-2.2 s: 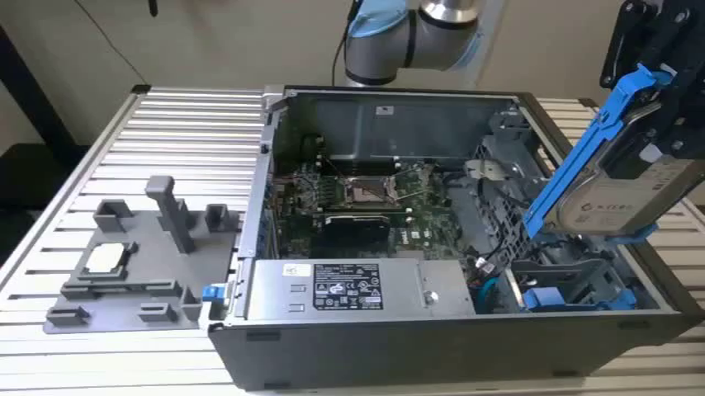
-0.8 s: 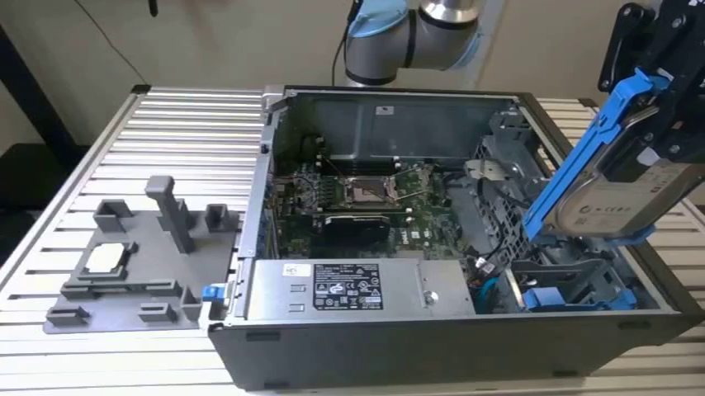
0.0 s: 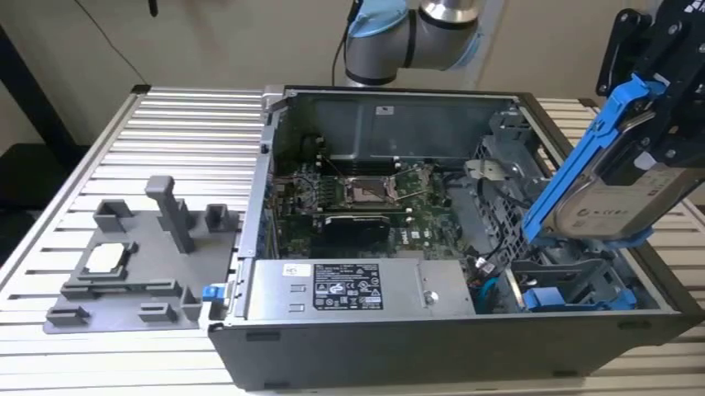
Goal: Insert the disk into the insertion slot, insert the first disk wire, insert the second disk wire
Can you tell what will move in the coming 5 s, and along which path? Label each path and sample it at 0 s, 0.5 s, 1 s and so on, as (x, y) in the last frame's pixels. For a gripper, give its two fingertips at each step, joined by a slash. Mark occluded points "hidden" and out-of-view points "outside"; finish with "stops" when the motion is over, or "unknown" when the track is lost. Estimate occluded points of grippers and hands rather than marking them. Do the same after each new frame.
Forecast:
hard disk in blue caddy: (627, 174) (626, 177) (625, 179) (624, 182) (622, 185) (621, 189) (620, 193) (618, 196) (615, 201) (612, 205) (610, 210)
gripper: (594, 169)/(610, 189) (593, 171)/(608, 192) (593, 173)/(608, 193) (592, 176)/(607, 196) (592, 179)/(607, 199) (591, 182)/(606, 202) (591, 185)/(605, 206) (589, 189)/(603, 209) (587, 193)/(601, 213) (585, 197)/(599, 217) (583, 201)/(597, 221)

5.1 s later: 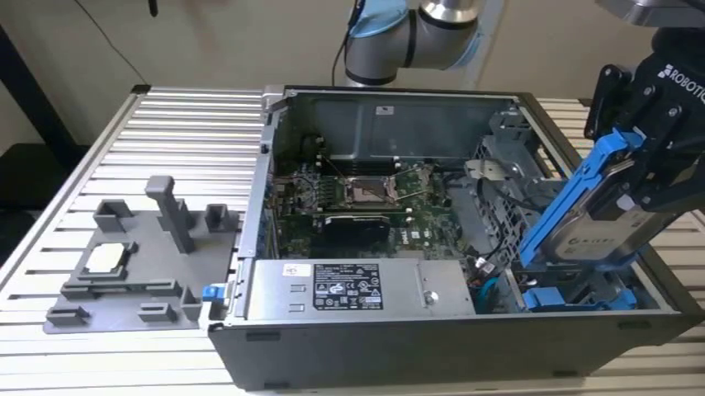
hard disk in blue caddy: (609, 211) (606, 215) (603, 220) (600, 225) (597, 229) (594, 234) (591, 239) (588, 243) (584, 248) (582, 251) (581, 253)
gripper: (583, 202)/(596, 222) (581, 206)/(594, 226) (579, 210)/(592, 230) (577, 215)/(590, 235) (574, 220)/(587, 240) (572, 223)/(584, 243) (570, 227)/(582, 247) (567, 231)/(579, 250) (564, 235)/(576, 255) (562, 239)/(573, 259) (560, 243)/(571, 262)

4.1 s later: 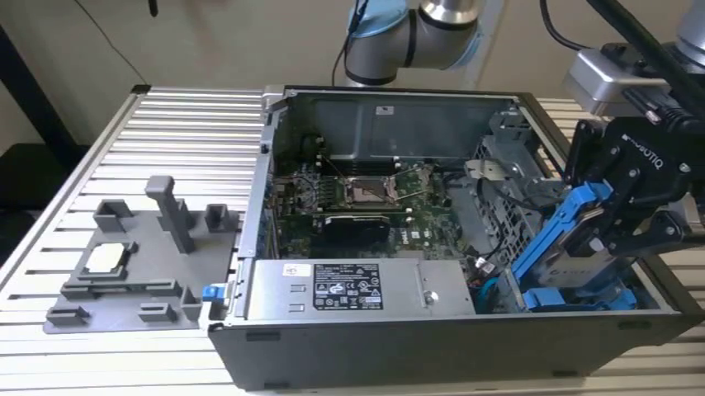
hard disk in blue caddy: (584, 249) (582, 251) (580, 254) (579, 256) (574, 265) (557, 296) (551, 308) stops
gripper: (564, 236)/(575, 255) (561, 240)/(572, 259) (559, 243)/(570, 262) (558, 245)/(569, 264) (558, 245)/(569, 264) (558, 243)/(570, 266) (557, 238)/(574, 269) (557, 237)/(574, 268) (558, 237)/(576, 268) (565, 237)/(583, 267) (575, 236)/(594, 267)

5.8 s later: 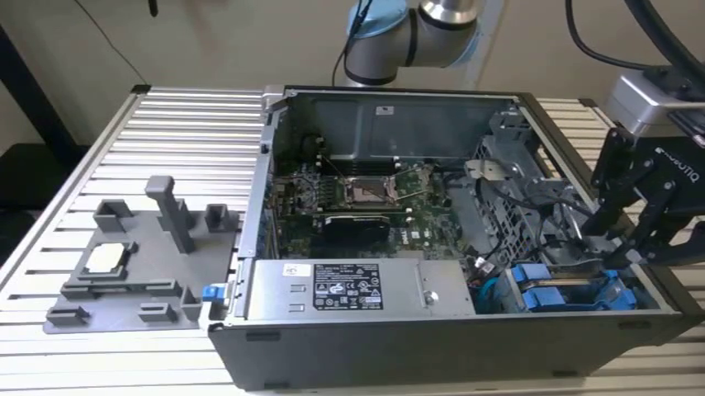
gripper: (589, 235)/(608, 266) (595, 234)/(615, 264) (602, 233)/(622, 263) (602, 229)/(622, 258) (599, 223)/(619, 252) (599, 220)/(619, 248) (606, 220)/(626, 247) stops

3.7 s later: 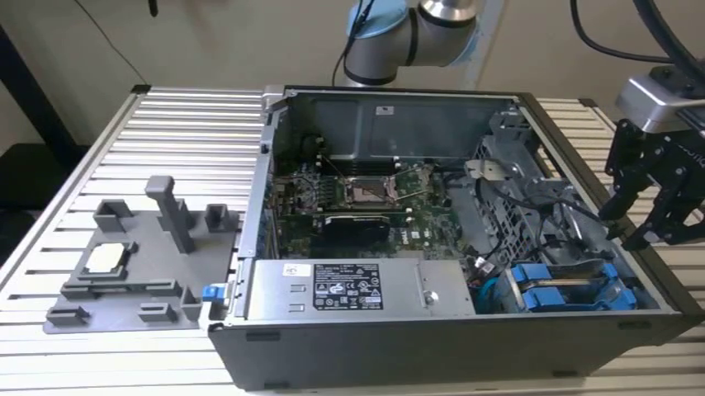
gripper: (606, 219)/(626, 246) (606, 218)/(628, 246) (605, 218)/(628, 246) (606, 221)/(626, 244) (609, 224)/(622, 241) (609, 224)/(623, 241) (612, 228)/(619, 237) (612, 228)/(619, 237) (612, 230)/(618, 237) (608, 233)/(613, 240) (603, 237)/(608, 245)

